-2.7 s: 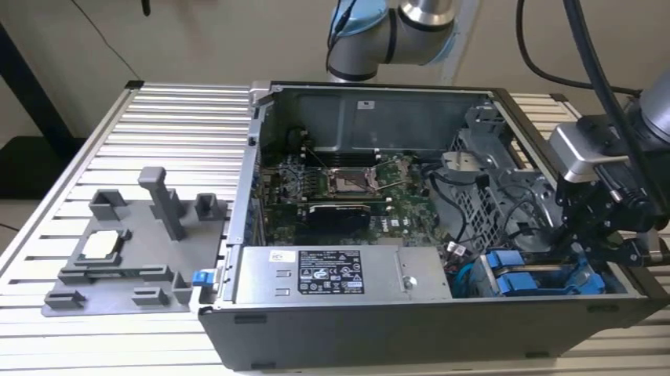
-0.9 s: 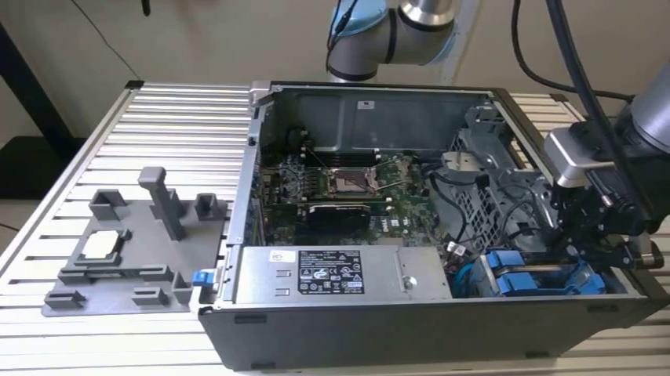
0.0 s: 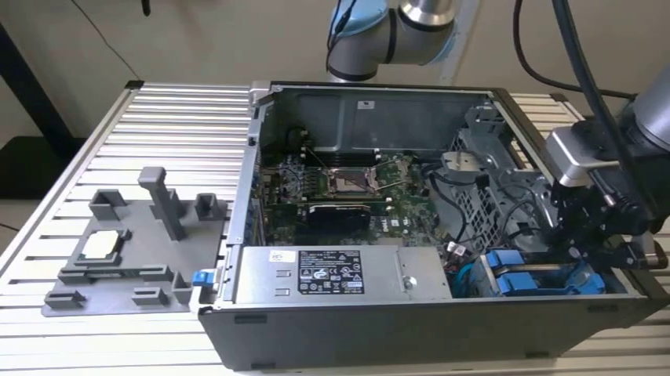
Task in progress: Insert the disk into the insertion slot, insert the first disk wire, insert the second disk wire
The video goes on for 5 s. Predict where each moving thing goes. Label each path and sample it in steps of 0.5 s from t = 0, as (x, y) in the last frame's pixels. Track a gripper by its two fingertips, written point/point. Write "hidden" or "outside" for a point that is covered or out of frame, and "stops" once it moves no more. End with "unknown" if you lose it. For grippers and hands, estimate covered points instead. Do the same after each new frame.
gripper: (556, 241)/(563, 254) (565, 231)/(573, 244) (573, 215)/(581, 228) (576, 201)/(585, 214) (560, 192)/(568, 205) (539, 182)/(546, 194) (515, 172)/(522, 183) (492, 168)/(498, 178) (485, 172)/(491, 183) (481, 170)/(486, 180) (478, 167)/(484, 177)

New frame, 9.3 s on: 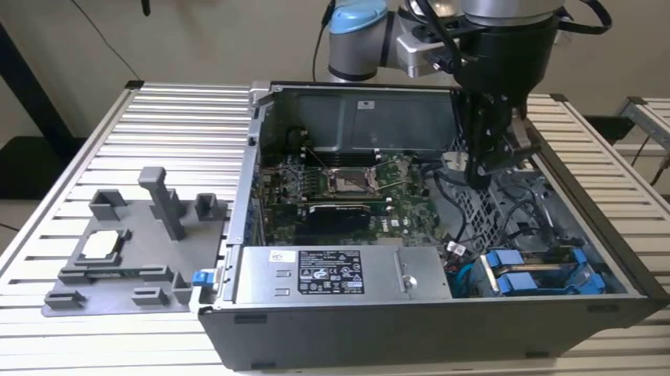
black disk data wire: (451, 200) (456, 202) (462, 205) (468, 207) (475, 209) (484, 212) (491, 214) (492, 215) (489, 214) stops
gripper: (476, 182)/(479, 186) (481, 193)/(484, 196) (490, 208)/(493, 212) (500, 219)/(504, 223) (514, 224)/(517, 228) (528, 229)/(532, 234) (541, 239)/(544, 244) (541, 235)/(545, 240) (536, 228)/(539, 233) (532, 230)/(536, 235) (531, 231)/(534, 236)

